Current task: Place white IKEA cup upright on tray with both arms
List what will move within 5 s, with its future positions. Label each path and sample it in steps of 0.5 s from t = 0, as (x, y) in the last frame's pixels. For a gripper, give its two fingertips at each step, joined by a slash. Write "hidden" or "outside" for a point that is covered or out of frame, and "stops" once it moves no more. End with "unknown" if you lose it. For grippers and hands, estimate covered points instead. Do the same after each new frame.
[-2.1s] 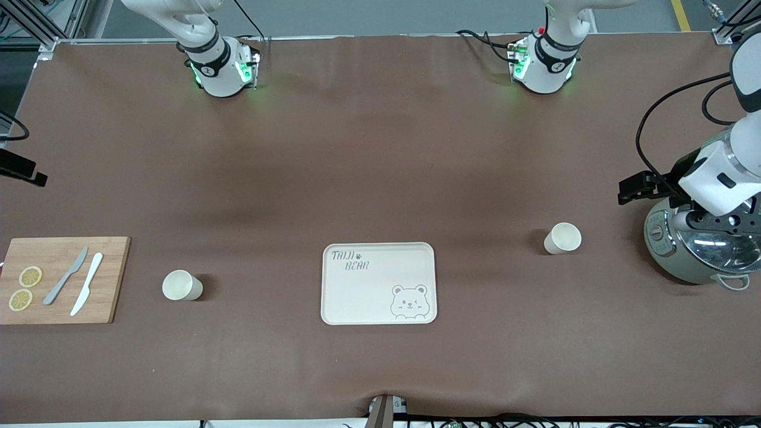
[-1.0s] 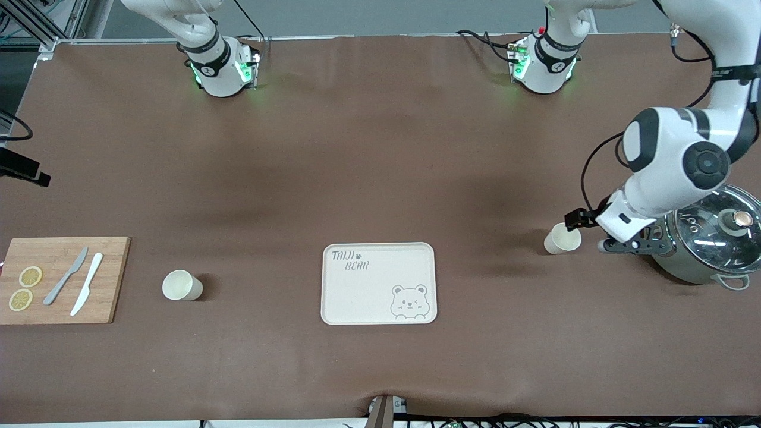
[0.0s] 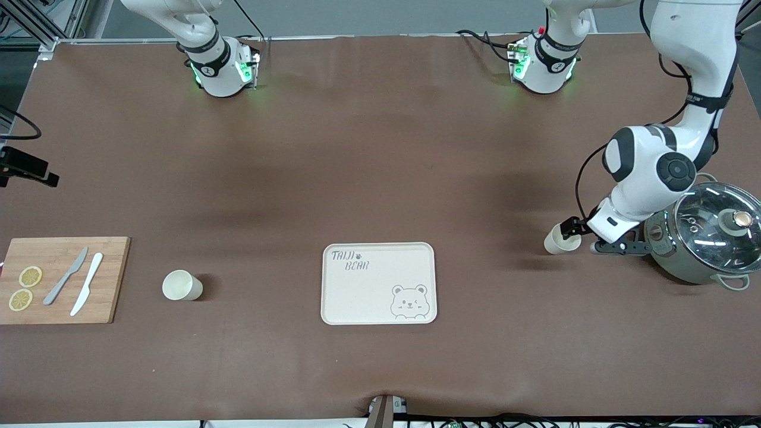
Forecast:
white cup: (562, 239) (562, 239) (562, 239) (541, 246) (502, 258) (454, 266) (401, 266) (395, 264) stops
robot's left gripper: (565, 237)/(598, 238) (557, 241)/(589, 242) (563, 243)/(578, 244) (569, 252)/(571, 252) (535, 265)/(536, 265) (462, 259)/(464, 259) (406, 267)/(408, 266) (401, 264)/(403, 263) (393, 269)/(411, 262) (415, 278)/(447, 262) (571, 294)/(609, 286)
robot's right gripper: (10, 182)/(56, 182) (18, 185)/(65, 183) (50, 190)/(98, 186) (50, 210)/(98, 207) (74, 248)/(115, 248) (101, 270)/(137, 270) (114, 282)/(149, 282) (124, 288)/(157, 289) (131, 295)/(164, 296) (139, 289)/(171, 286) (147, 287)/(178, 284)

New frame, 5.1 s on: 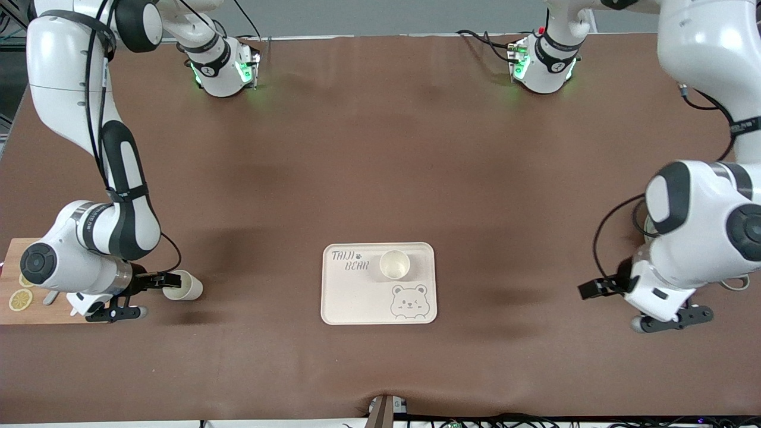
white cup: (182, 285) (182, 285) (182, 285) (184, 285) (198, 282) (232, 286) (282, 282) (314, 280) (332, 279) (345, 277) (348, 279)
robot's left gripper: (584, 297)/(623, 289) (620, 302)/(660, 297) (672, 181)/(726, 182) (644, 152)/(698, 155) (648, 161)/(701, 162) (652, 160)/(704, 164) stops
robot's right gripper: (147, 287)/(179, 285) (152, 289)/(181, 286) (166, 288)/(177, 287) (172, 288)/(173, 288) (186, 284)/(187, 284) (220, 286)/(221, 286) (276, 280)/(277, 280) (316, 277)/(317, 277) (321, 280)/(322, 280) (336, 277)/(337, 278) (339, 279)/(340, 279)

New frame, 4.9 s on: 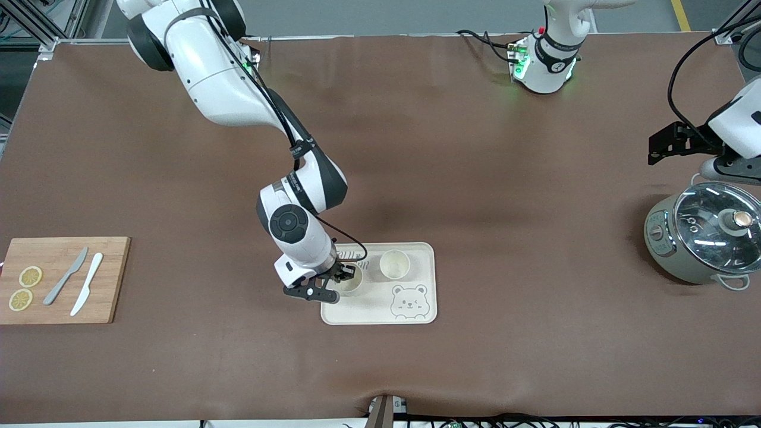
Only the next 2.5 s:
robot's right gripper: (338, 279)/(339, 279) (337, 279)/(342, 279) (325, 278)/(354, 282) (293, 227)/(333, 232) (177, 124)/(226, 127) (43, 138)/(93, 137)

